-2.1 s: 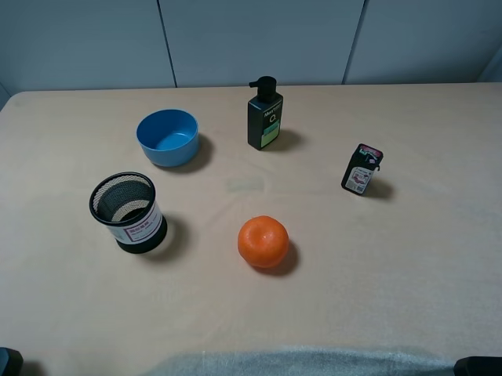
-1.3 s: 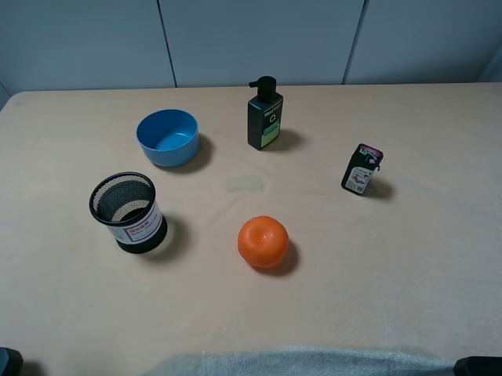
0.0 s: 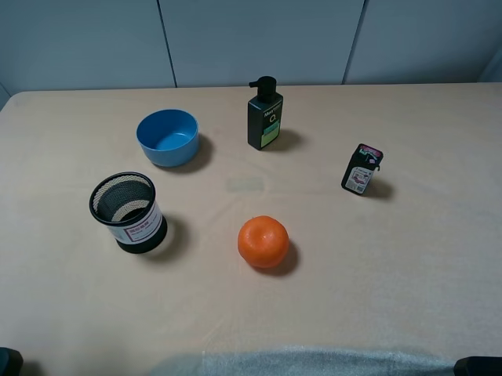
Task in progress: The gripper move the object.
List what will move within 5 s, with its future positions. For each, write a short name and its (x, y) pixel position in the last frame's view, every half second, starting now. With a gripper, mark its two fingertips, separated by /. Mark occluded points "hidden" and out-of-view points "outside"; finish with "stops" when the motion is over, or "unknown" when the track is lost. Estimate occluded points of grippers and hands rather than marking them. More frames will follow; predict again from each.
black robot gripper: outside outside outside (74, 173)/(96, 177) (101, 193)/(125, 197) (108, 202)/(139, 201) (110, 210)/(146, 206) (109, 213)/(146, 209) (108, 215)/(144, 211) (108, 217)/(143, 213) (107, 218)/(141, 214)

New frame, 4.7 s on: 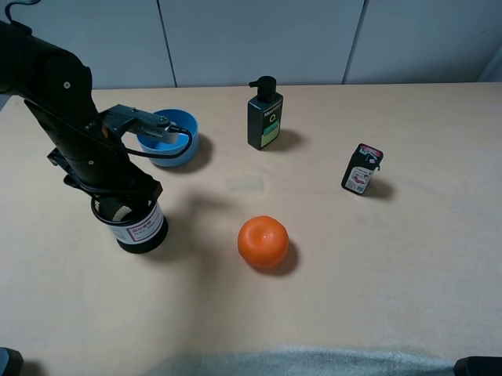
black mesh pen holder with white label: (129, 212) (129, 213) (129, 213) (129, 213) (132, 212) (136, 211) (135, 207) (131, 187) (123, 155) (110, 131) (97, 123)
black robot gripper: (107, 218)/(142, 214) (107, 218)/(140, 214) (107, 219)/(139, 214) (108, 218)/(133, 212) (111, 216)/(124, 211) (114, 215)/(120, 211) (113, 211)/(119, 208) (108, 191)/(114, 188) (99, 158)/(106, 156) (85, 133)/(93, 131) (70, 125)/(77, 123)

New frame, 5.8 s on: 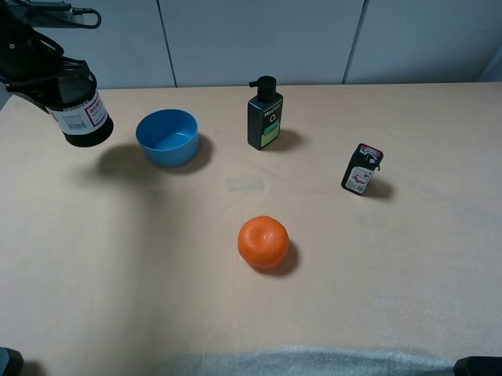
black mesh pen holder with white label: (77, 109) (88, 118) (99, 124) (107, 124) (109, 129) stops
black robot gripper: (47, 113)/(53, 110) (62, 123)/(67, 121) (76, 130)/(81, 128) (84, 130)/(89, 128) (87, 134)/(91, 132) (88, 136)/(93, 133) (82, 136)/(100, 129) (71, 136)/(109, 124) (59, 116)/(103, 113) (31, 82)/(81, 80) (0, 47)/(53, 43)

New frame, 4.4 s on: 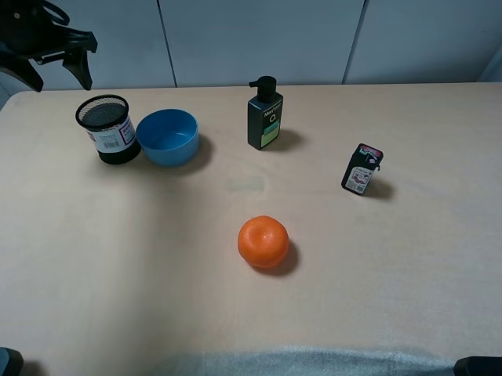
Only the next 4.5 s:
black robot gripper: (39, 92)/(89, 90) (0, 47)/(53, 43) outside outside outside outside outside outside outside outside

